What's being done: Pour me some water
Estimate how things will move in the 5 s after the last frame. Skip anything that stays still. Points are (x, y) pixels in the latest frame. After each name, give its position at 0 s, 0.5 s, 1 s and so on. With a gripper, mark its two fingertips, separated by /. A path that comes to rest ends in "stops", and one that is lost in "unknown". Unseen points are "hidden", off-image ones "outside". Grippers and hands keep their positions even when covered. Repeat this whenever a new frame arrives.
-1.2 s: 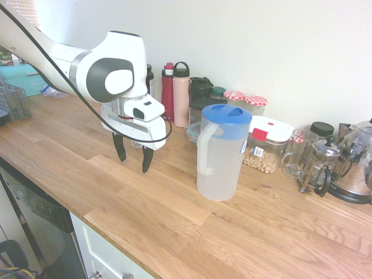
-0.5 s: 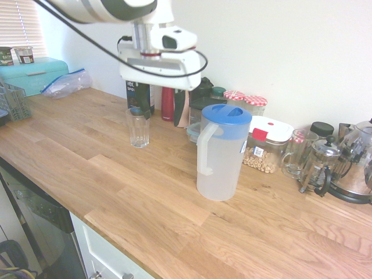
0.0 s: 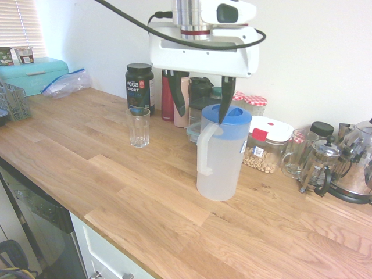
translucent pitcher with blue lid: (222, 152) (222, 152) (221, 152) (221, 152) (220, 152) (216, 148) (205, 136) (171, 116) (155, 119) (157, 122) (155, 123)
gripper: (223, 123)/(188, 115) (234, 150)/(202, 140) (224, 147)/(196, 137) (218, 149)/(198, 141) (208, 149)/(199, 145) (205, 147)/(203, 146) (197, 125)/(195, 125) (162, 104)/(160, 105) (152, 107)/(149, 107) (158, 103)/(155, 104) (154, 101)/(152, 102)

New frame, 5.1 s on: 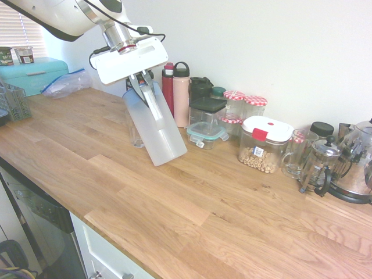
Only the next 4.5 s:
translucent pitcher with blue lid: (155, 123) (156, 122) (157, 120) (156, 117) (157, 104) (188, 131) (211, 140) (215, 142) (214, 146) (213, 149)
gripper: (154, 101)/(152, 102) (155, 100)/(153, 101) (153, 94)/(151, 95) (152, 92)/(150, 93) (154, 79)/(152, 80) (190, 120)/(187, 120) (206, 132)/(203, 131) (204, 146)/(202, 145) (205, 146)/(203, 145) (212, 153)/(200, 149)

